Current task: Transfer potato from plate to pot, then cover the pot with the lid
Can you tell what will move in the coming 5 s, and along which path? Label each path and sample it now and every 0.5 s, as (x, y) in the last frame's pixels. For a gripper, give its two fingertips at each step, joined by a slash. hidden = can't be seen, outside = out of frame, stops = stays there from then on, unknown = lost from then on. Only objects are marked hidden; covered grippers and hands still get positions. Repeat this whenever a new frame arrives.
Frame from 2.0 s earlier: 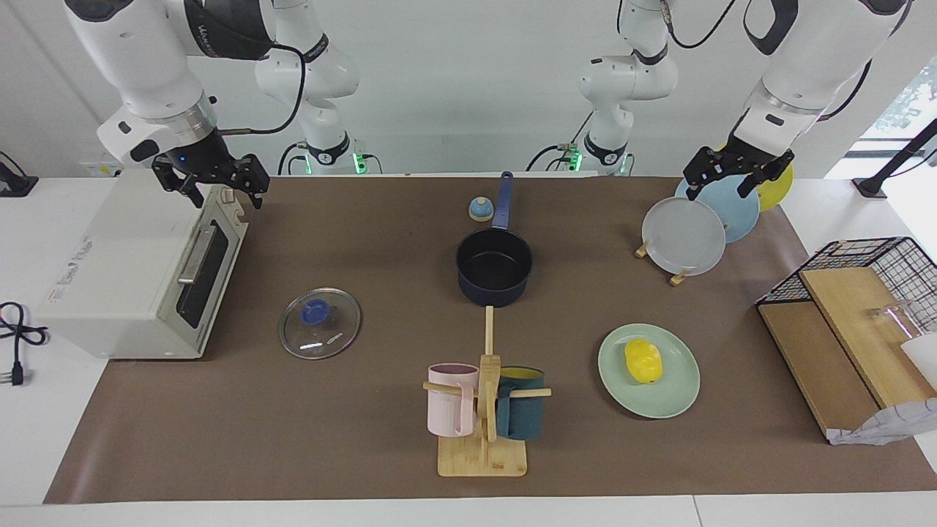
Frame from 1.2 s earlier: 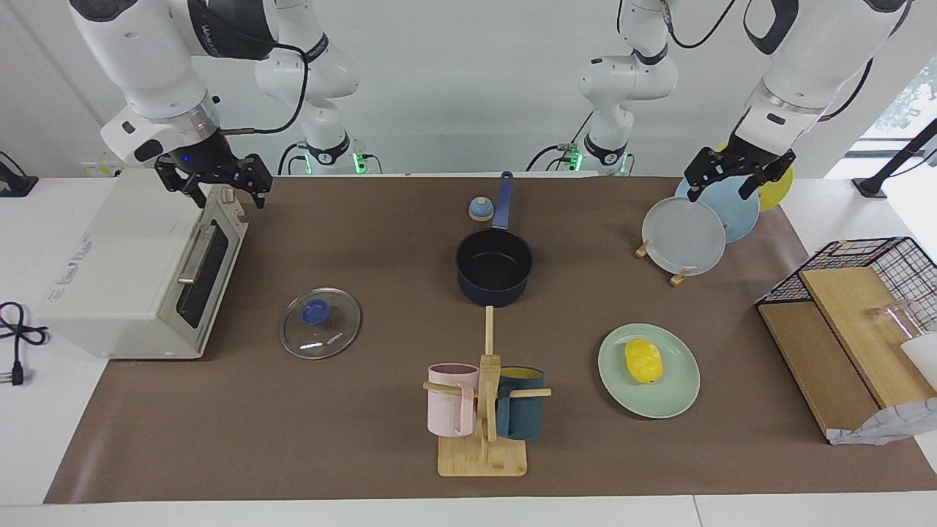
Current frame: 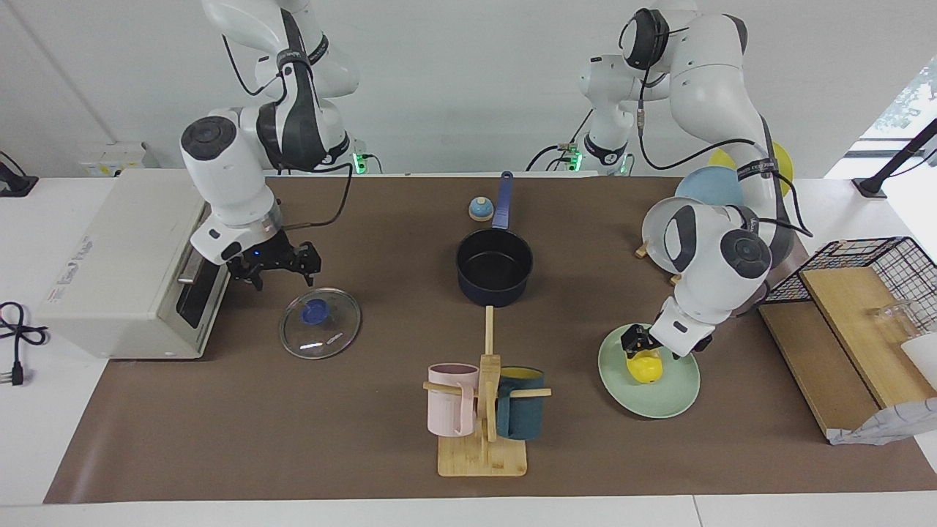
yellow potato: (643, 360) (644, 362) (646, 363) (647, 299) (529, 239) (499, 258) (498, 265) stops
glass lid with blue knob: (321, 322) (321, 322) (321, 322) (322, 322) (322, 322) (320, 310) (322, 272) (356, 259) (394, 253) (439, 250) (482, 256)
robot's left gripper: (632, 355)/(674, 355) (629, 363)/(672, 365) (628, 364)/(664, 367) (638, 307)/(668, 308) (511, 242)/(540, 242) (485, 258)/(510, 259) (483, 268)/(508, 268) (485, 271)/(511, 271) (506, 260)/(547, 258) (632, 235)/(679, 233) (691, 211)/(739, 209)
robot's right gripper: (262, 287)/(309, 284) (289, 313)/(330, 309) (303, 321)/(344, 312) (303, 321)/(337, 312) (305, 321)/(333, 313) (303, 309)/(332, 300) (286, 263)/(318, 253) (344, 252)/(376, 243) (369, 246)/(401, 239) (430, 240)/(461, 235) (477, 247)/(506, 243)

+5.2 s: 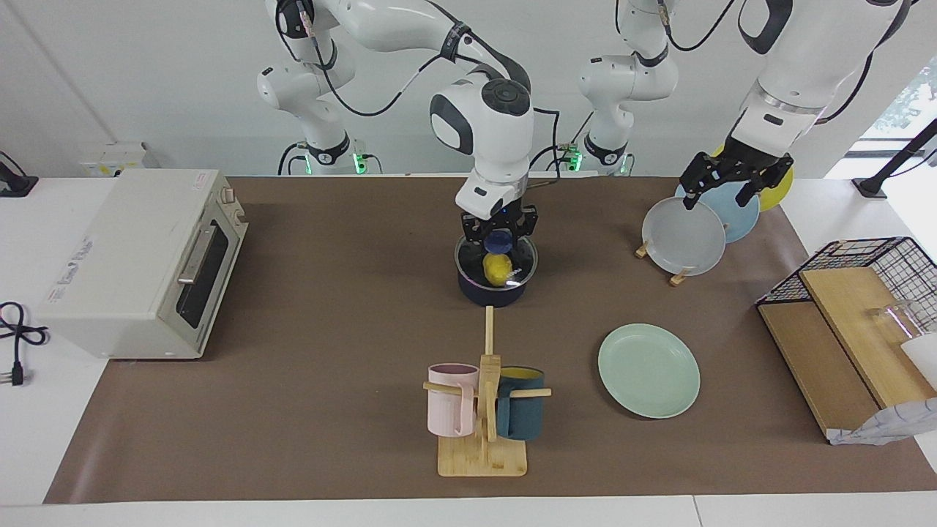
robot's right gripper: (482, 251)/(511, 248) (487, 256)/(516, 253) (482, 258)/(510, 256) (480, 256)/(508, 255) (480, 256)/(509, 255) (483, 253)/(511, 253) (481, 250)/(509, 250) (481, 250)/(508, 250) (475, 246)/(515, 247) (466, 246)/(508, 246) (364, 240)/(412, 239)

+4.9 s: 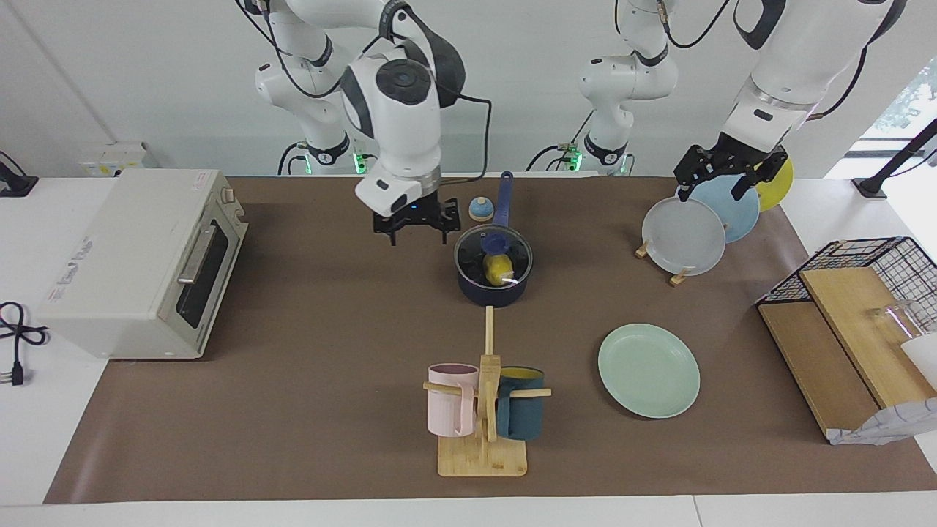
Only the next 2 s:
robot's right gripper: (390, 242)/(437, 242) (270, 217)/(321, 216) (239, 209)/(291, 209) (221, 209)/(275, 211) (206, 208)/(259, 211)

